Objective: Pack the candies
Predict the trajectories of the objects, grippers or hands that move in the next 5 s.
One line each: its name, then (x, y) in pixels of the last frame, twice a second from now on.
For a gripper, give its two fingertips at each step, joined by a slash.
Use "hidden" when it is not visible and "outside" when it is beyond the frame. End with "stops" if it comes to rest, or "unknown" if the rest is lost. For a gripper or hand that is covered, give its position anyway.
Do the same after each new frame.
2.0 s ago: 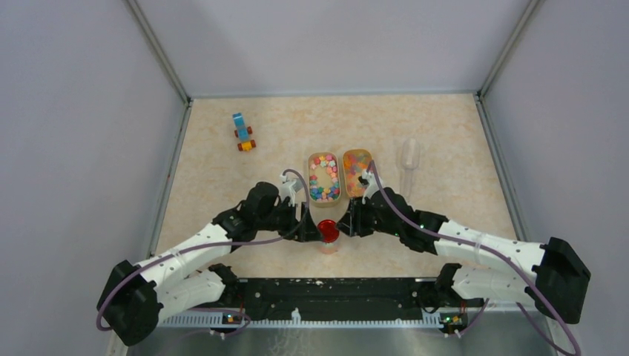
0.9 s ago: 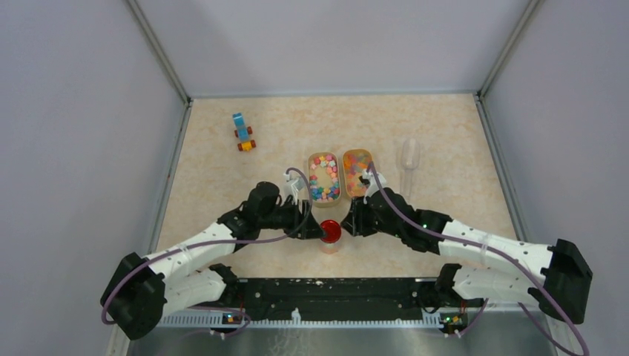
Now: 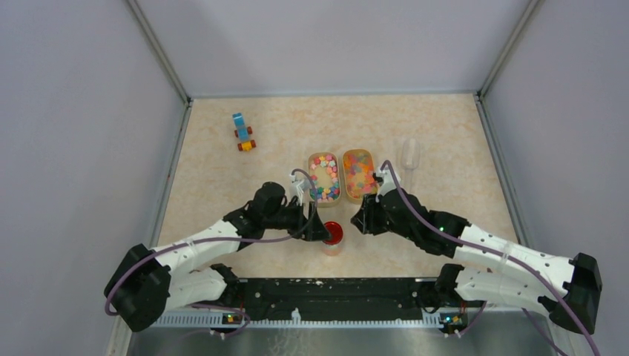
red jar lid: (332, 232) (331, 232) (331, 232) (331, 232) (331, 232) (331, 232) (337, 237) (341, 240) stops
robot's left gripper: (319, 233)/(332, 236) (311, 226)/(327, 236) (311, 246)/(328, 263) (312, 242)/(333, 261) (320, 236)/(341, 254) (326, 233)/(345, 252) (332, 236)/(346, 252) (337, 240)/(349, 258) stops
robot's right gripper: (352, 219)/(360, 217) (357, 213)/(366, 210) (362, 208)/(372, 204) (363, 207)/(373, 202) (366, 209)/(377, 204) (361, 214)/(371, 210) (345, 220)/(353, 216) (338, 224)/(345, 220) (340, 229)/(345, 226) (345, 231)/(347, 230) (352, 251)/(353, 250)

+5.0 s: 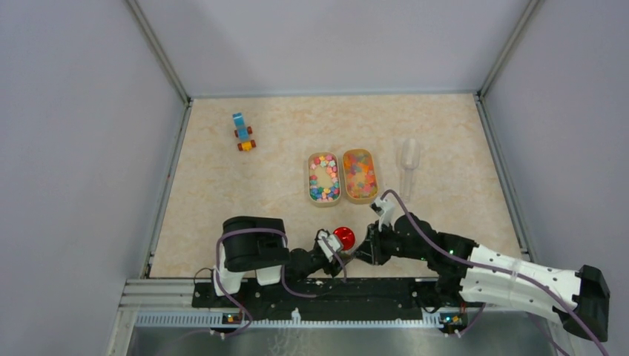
robot's right gripper: (352, 253)/(354, 252) (355, 234)/(361, 230) (345, 219)/(352, 215) (340, 223)/(345, 219) (348, 230)/(350, 229) (358, 252)/(361, 250) (353, 227)/(360, 223) (342, 224)/(349, 219) (345, 228)/(348, 225) (351, 244)/(352, 242) (357, 238)/(363, 235)

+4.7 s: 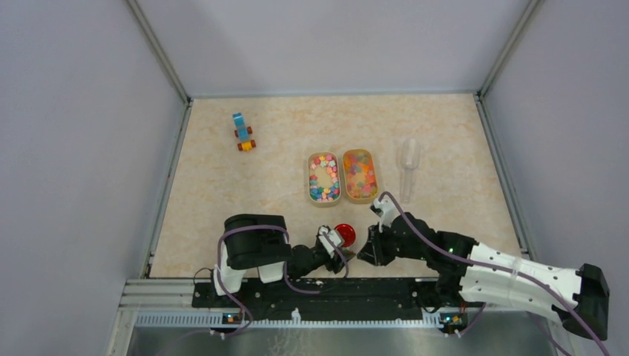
robot's right gripper: (357, 254)/(360, 253) (351, 223)/(359, 219) (342, 223)/(349, 218) (342, 225)/(345, 223) (348, 232)/(350, 231) (355, 249)/(357, 248) (354, 227)/(362, 223) (344, 221)/(350, 217) (341, 225)/(344, 223) (350, 230)/(352, 229) (362, 242)/(365, 240)

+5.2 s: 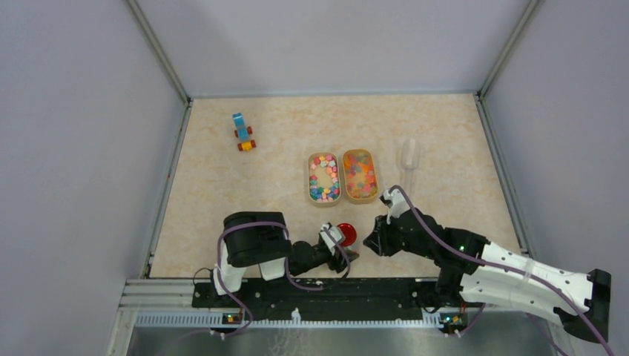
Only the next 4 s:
robot's left gripper: (348, 237)/(359, 253) (348, 231)/(364, 252) (346, 234)/(362, 257) (338, 243)/(354, 265) (326, 232)/(347, 251) (316, 196)/(341, 213) (267, 170)/(294, 171) (247, 166)/(276, 169) (251, 171)/(278, 180)
robot's right gripper: (364, 241)/(368, 238) (367, 237)/(372, 235) (371, 235)/(376, 232) (373, 232)/(380, 229) (372, 226)/(381, 223) (373, 205)/(385, 202) (398, 180)/(412, 182) (414, 173)/(432, 179) (415, 175)/(432, 173)

